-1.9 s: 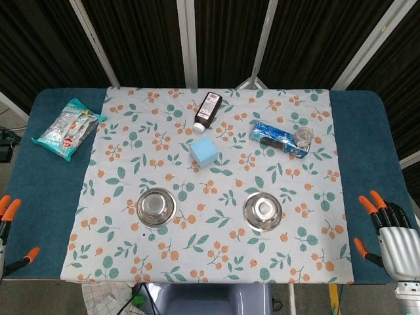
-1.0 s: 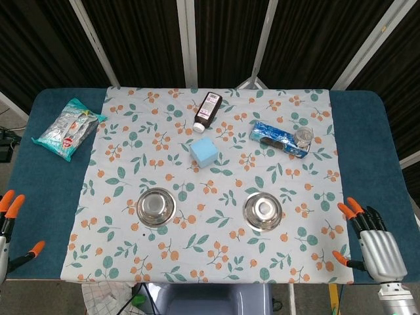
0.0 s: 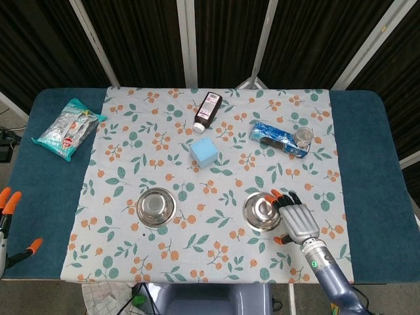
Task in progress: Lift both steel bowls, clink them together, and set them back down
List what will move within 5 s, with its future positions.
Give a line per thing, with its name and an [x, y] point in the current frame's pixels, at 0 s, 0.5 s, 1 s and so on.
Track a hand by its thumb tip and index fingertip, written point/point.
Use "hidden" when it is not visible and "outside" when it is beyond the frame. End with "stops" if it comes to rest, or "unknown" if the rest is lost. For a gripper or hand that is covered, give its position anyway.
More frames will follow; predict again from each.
steel bowl: [262, 212] [262, 212] [264, 216] [262, 217] [259, 217] [258, 217] [268, 210] [272, 207] [279, 205] [282, 203] [285, 201]
left robot hand: [41, 240]/[20, 193] [39, 238]/[17, 192] [37, 236]/[13, 191] [39, 237]/[16, 193] [44, 239]/[26, 195] [87, 241]/[89, 198] [125, 232]/[137, 188] [148, 228]/[161, 190] [154, 229]/[169, 192] [156, 225]/[167, 191] [154, 220]/[164, 184]
right robot hand: [274, 238]/[265, 196] [261, 234]/[251, 194] [259, 231]/[249, 195] [257, 231]/[250, 200] [255, 231]/[247, 201] [254, 232]/[245, 200] [264, 225]/[256, 193] [267, 223]/[261, 190] [274, 220]/[268, 187] [277, 219]/[271, 185] [280, 215]/[274, 182]

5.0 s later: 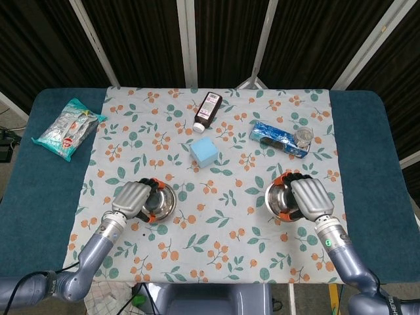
steel bowl: [157, 201] [144, 181] [153, 185] [163, 178] [180, 182] [193, 192] [196, 190] [192, 192] [199, 196] [196, 194] [202, 199]
steel bowl: [285, 201] [279, 188] [264, 178] [257, 171] [234, 183] [215, 190] [209, 192] [217, 191] stops
left robot hand: [154, 220]/[164, 184] [144, 201]/[145, 161] [152, 207]/[154, 162] [163, 200]/[163, 155] [180, 206]/[181, 158] [193, 214]/[196, 167] [201, 214]/[199, 167] [194, 215]/[193, 167] [203, 219]/[201, 172] [197, 218]/[197, 170] [204, 222]/[204, 175]
right robot hand: [280, 215]/[274, 182] [272, 205]/[271, 169] [262, 194]/[257, 156] [257, 186]/[249, 148] [235, 198]/[227, 159] [216, 205]/[209, 165] [209, 206]/[203, 165] [217, 206]/[210, 167] [215, 206]/[209, 167] [220, 206]/[213, 167] [219, 207]/[212, 167]

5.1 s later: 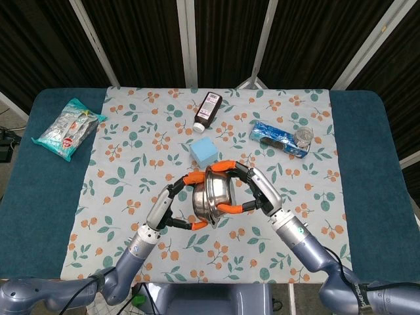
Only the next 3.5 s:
steel bowl: [203, 200] [188, 197] [156, 187] [142, 205] [154, 207] [167, 203] stops
steel bowl: [217, 193] [236, 186] [270, 180] [271, 201] [265, 209] [267, 204] [275, 201] [275, 201]
left robot hand: [207, 223]/[206, 177] [188, 221]/[188, 176] [155, 208]/[160, 168] [140, 223]/[148, 186] [154, 224]/[161, 188] [165, 220]/[174, 186] [172, 222]/[183, 180] [161, 223]/[173, 175]
right robot hand: [218, 207]/[211, 167] [237, 201]/[229, 163] [264, 198]/[260, 161] [268, 220]/[255, 189] [262, 226]/[249, 196] [264, 222]/[251, 192] [267, 222]/[251, 188] [283, 207]/[272, 166]

